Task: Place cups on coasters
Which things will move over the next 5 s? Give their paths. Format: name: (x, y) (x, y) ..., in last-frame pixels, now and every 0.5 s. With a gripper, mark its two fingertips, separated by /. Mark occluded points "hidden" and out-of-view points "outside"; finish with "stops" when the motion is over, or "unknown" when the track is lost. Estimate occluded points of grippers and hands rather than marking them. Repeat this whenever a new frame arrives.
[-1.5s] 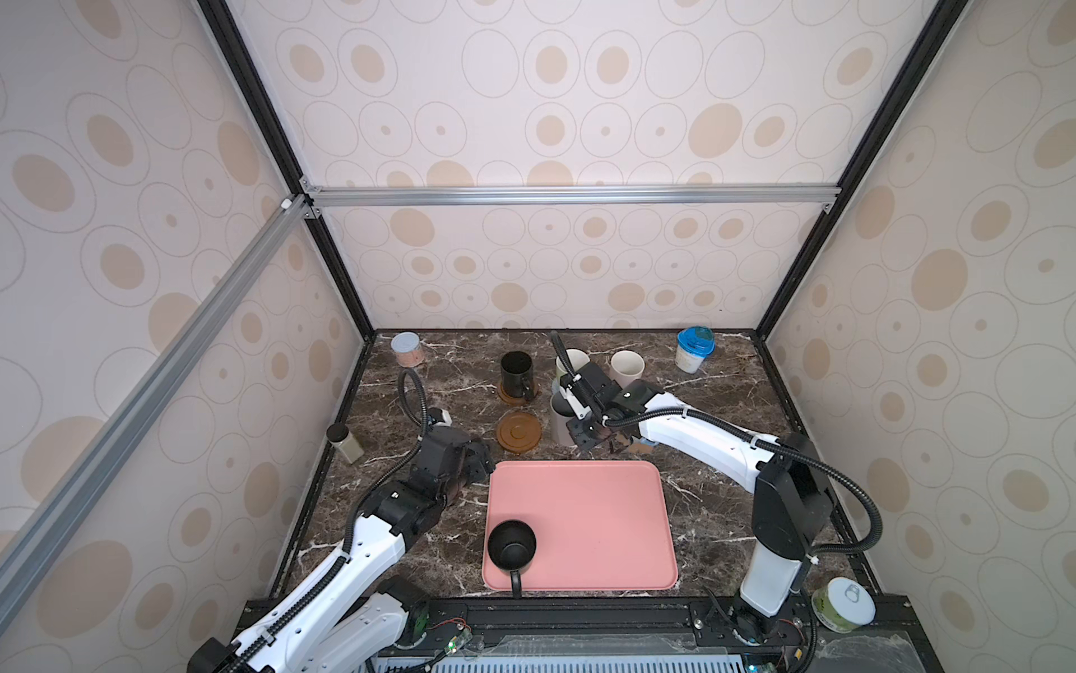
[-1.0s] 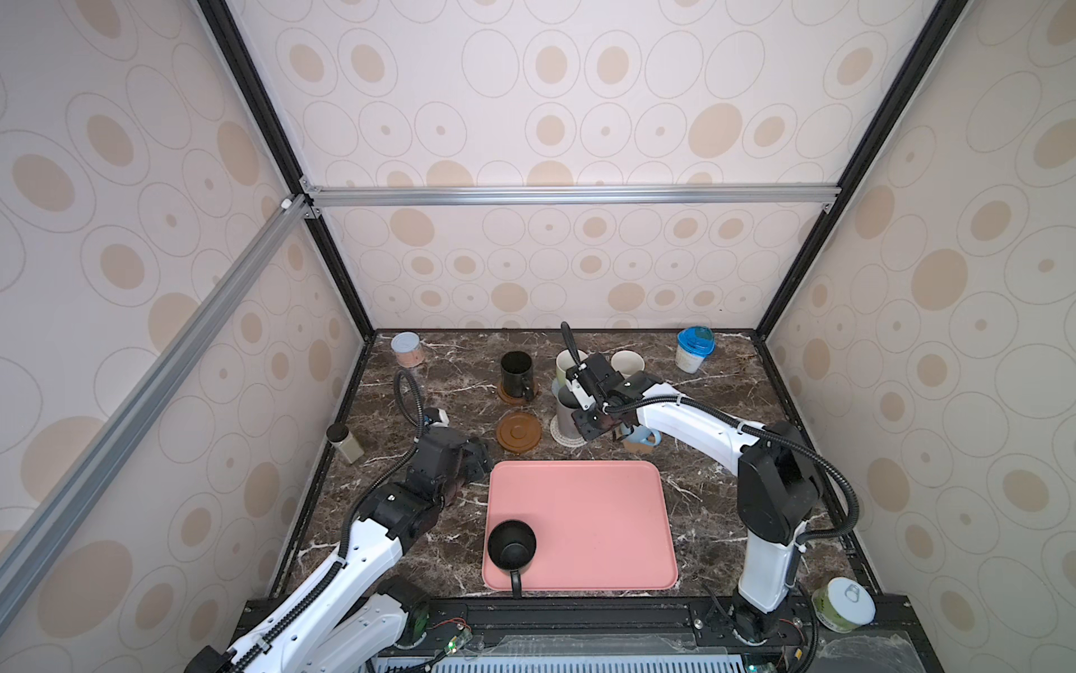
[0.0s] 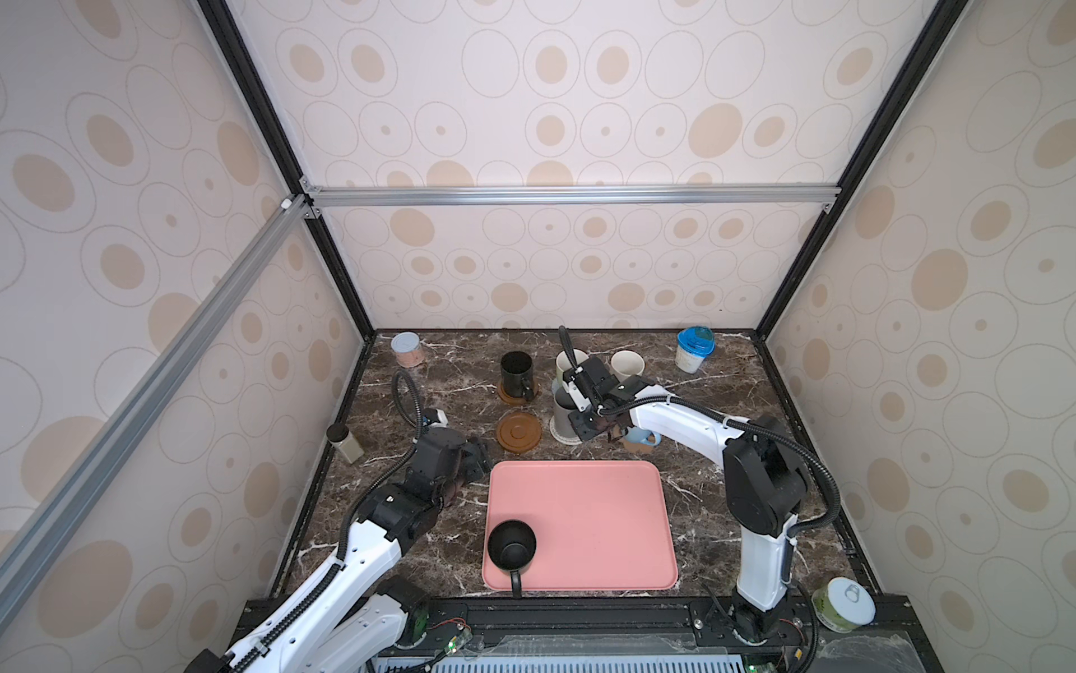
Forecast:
left gripper: (482, 441)/(491, 468) (482, 441)/(491, 468) (482, 441)/(491, 468) (482, 441)/(491, 468) (483, 441)/(491, 468) (488, 448)/(493, 474) (506, 481)/(504, 506) (503, 534)/(515, 546) (502, 576)/(523, 578) stops
right gripper: (577, 432)/(587, 427) (580, 431)/(592, 425) (584, 430)/(596, 423) (591, 431)/(604, 421) (609, 440)/(619, 425) (610, 444)/(620, 427) (610, 444)/(620, 427) (616, 449)/(624, 429) (621, 453)/(627, 430) stops

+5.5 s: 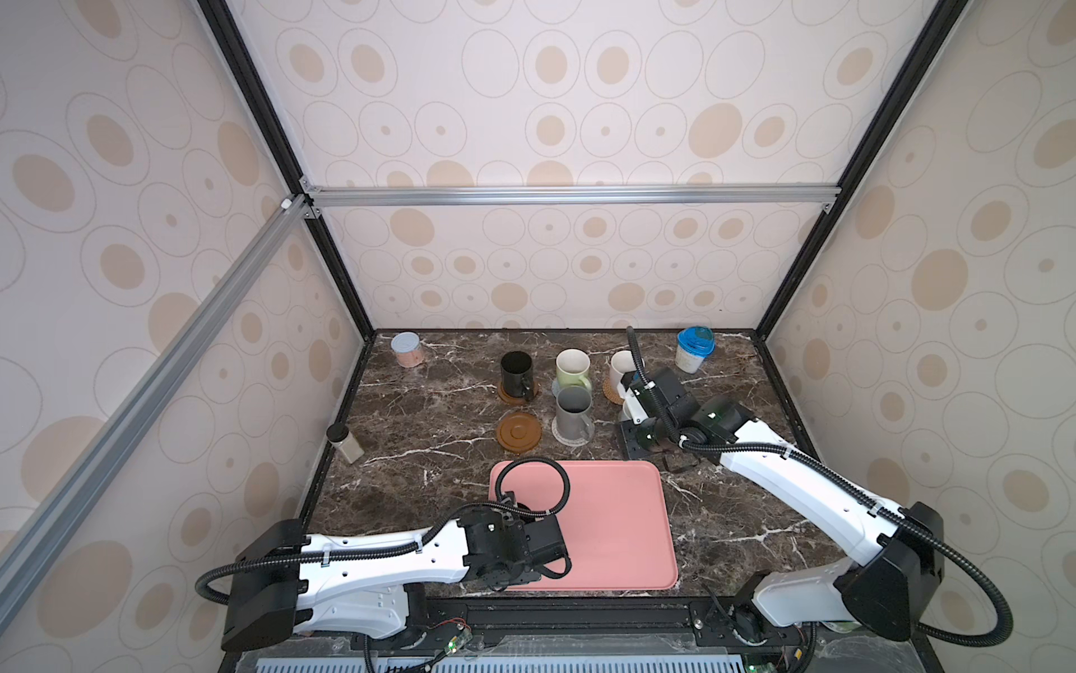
black mug: (511, 528) (513, 520) (513, 498) (509, 464) (508, 433) (512, 422) stops
left gripper: (509, 562)/(521, 564) (509, 555)/(521, 557) (511, 533)/(523, 535) (511, 496)/(523, 498) (516, 459)/(527, 460) (520, 445)/(530, 445) (522, 441)/(532, 441) (523, 441)/(533, 441) (522, 439)/(534, 440) stops
right gripper: (625, 454)/(630, 431) (625, 454)/(630, 431) (627, 456)/(632, 432) (632, 458)/(635, 432) (636, 461)/(639, 434) (642, 466)/(644, 438) stops

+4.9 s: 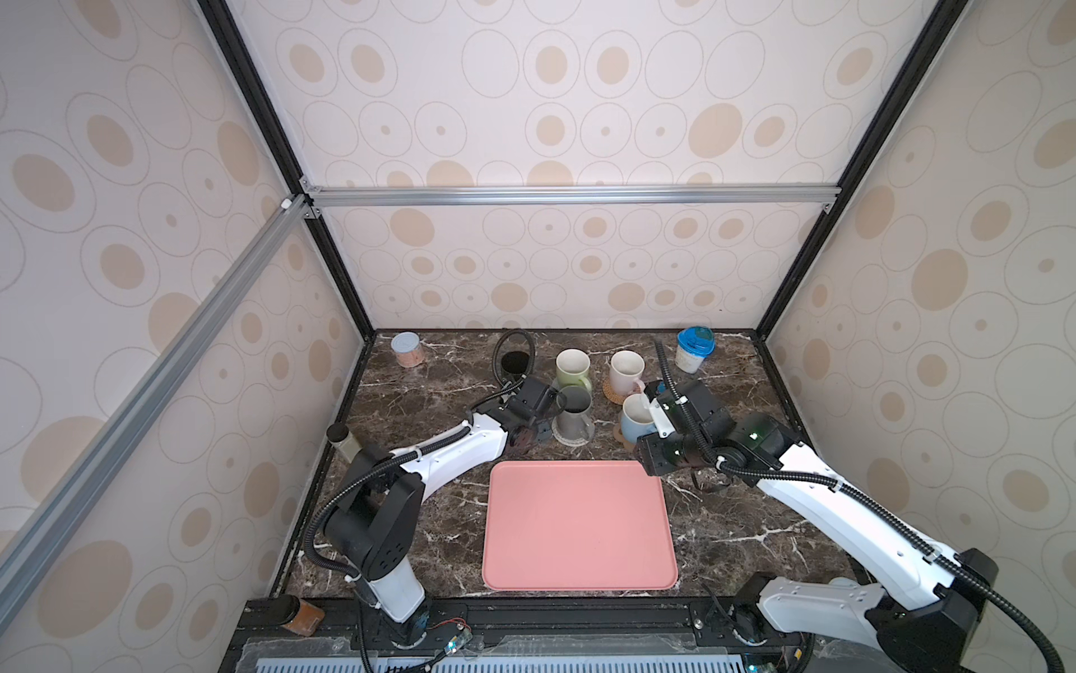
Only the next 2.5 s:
left gripper: (519, 434)/(538, 437) (514, 422)/(533, 437) (419, 434)/(469, 434) (386, 447)/(445, 445) (375, 445)/(437, 442) (382, 430)/(444, 428)
right gripper: (646, 469)/(644, 441) (666, 459)/(662, 429) (693, 469)/(694, 441) (693, 467)/(696, 440) (690, 459)/(696, 433) (686, 448)/(695, 425)

